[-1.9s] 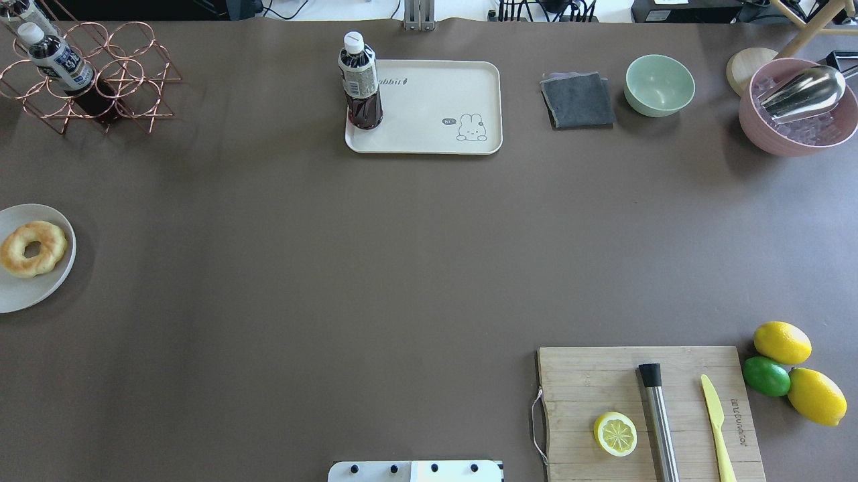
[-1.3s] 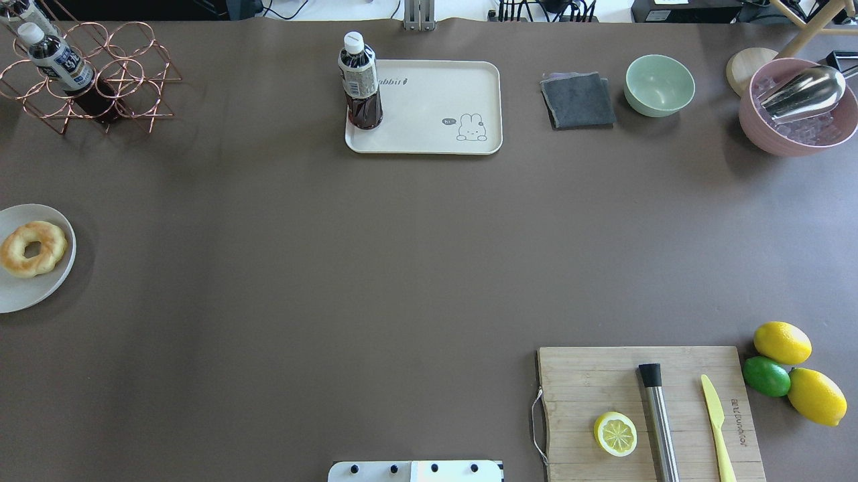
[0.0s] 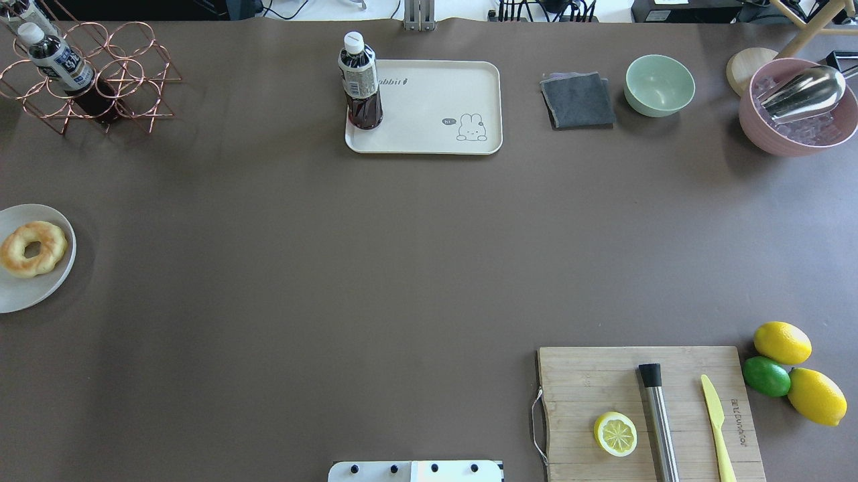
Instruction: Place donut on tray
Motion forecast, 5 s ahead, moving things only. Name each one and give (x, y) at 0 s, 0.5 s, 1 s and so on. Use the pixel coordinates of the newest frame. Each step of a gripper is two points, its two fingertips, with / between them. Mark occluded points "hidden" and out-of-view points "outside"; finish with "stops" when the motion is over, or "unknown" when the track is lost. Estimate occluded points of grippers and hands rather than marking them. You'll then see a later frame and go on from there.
white plate: (16, 258) (16, 258) (16, 258) (16, 258) (20, 259) (22, 265) (42, 246) (117, 206) (228, 204) (322, 224) (416, 245)
golden donut: (34, 249) (34, 249) (34, 249) (34, 249) (38, 250) (38, 267) (55, 261) (130, 220) (240, 217) (333, 238) (427, 258)
robot's left gripper: outside outside outside outside outside outside outside (63, 193)/(64, 193) (172, 208)/(173, 208) (299, 240)/(301, 240) (386, 260)/(388, 260)
robot's right gripper: outside outside outside outside outside outside outside outside outside outside (772, 166)/(820, 178)

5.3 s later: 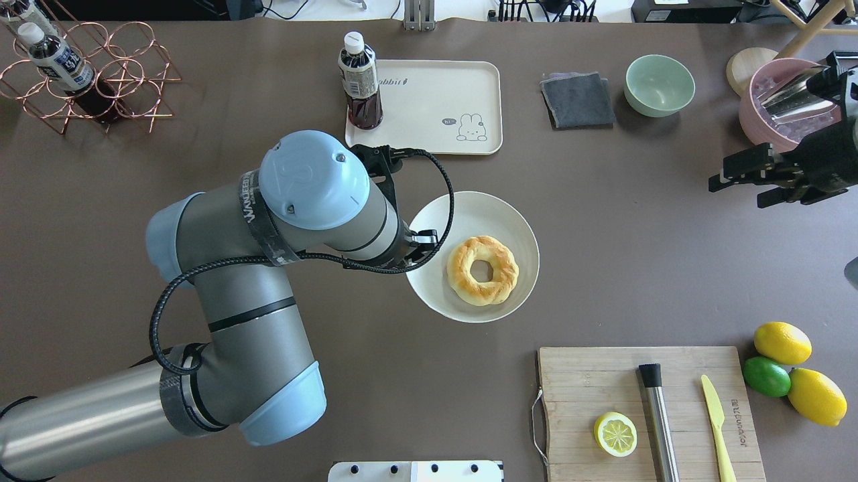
white plate: (472, 257) (492, 257) (505, 252) (508, 252) (507, 252) (504, 253) (504, 248) (503, 231) (496, 193) (471, 148) (445, 104)
golden donut: (483, 270) (503, 270) (515, 266) (517, 265) (516, 265) (515, 265) (513, 259) (511, 240) (502, 204) (475, 159) (448, 114)
robot's left gripper: (408, 266)/(410, 266) (427, 269)/(429, 269) (442, 265)/(443, 264) (443, 264)/(444, 263) (442, 264)/(444, 264) (442, 264)/(444, 263) (436, 257)/(448, 255) (352, 224)/(410, 220) (253, 199)/(310, 201) (196, 184)/(251, 189) (187, 180)/(243, 185)
robot's right gripper: (713, 185)/(759, 199) (602, 212)/(644, 231) (575, 243)/(591, 252) (566, 256)/(582, 264) (561, 260)/(575, 267) (564, 265)/(566, 266) (563, 264)/(565, 265) (564, 264)/(565, 265) (553, 221)/(555, 222) (512, 150)/(513, 151) (471, 120)/(471, 121)

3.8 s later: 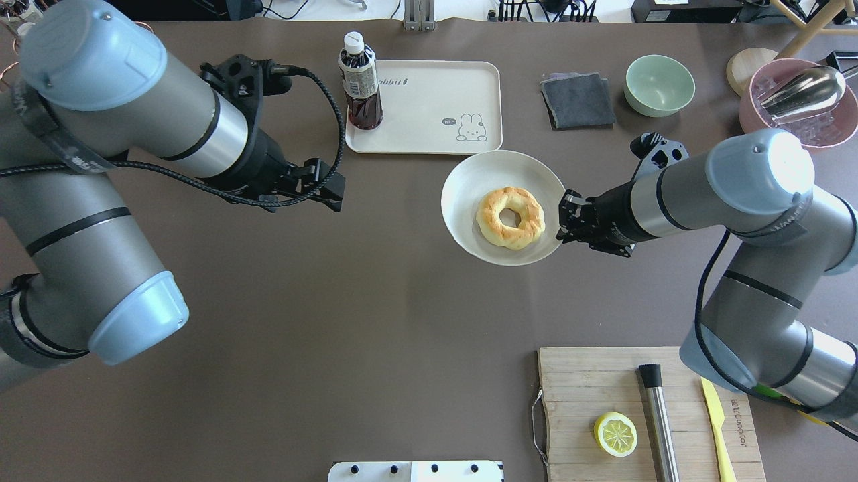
white plate: (504, 208) (479, 163) (453, 118) (430, 78) (428, 87) stops
golden donut: (511, 218) (484, 173) (456, 128) (431, 87) (429, 96) (431, 102) stops
robot's left gripper: (281, 206)/(339, 206) (209, 187)/(264, 192) (189, 181)/(244, 187) (185, 177)/(240, 182) (185, 177)/(241, 182) (184, 178)/(240, 183) (103, 162)/(157, 175) outside outside outside outside
robot's right gripper: (561, 242)/(562, 243) (532, 172)/(533, 173) (479, 125)/(480, 126) (460, 118)/(460, 119) (458, 121)/(458, 122) (465, 117)/(483, 136) (547, 110)/(586, 137) (736, 140)/(786, 154) outside outside outside

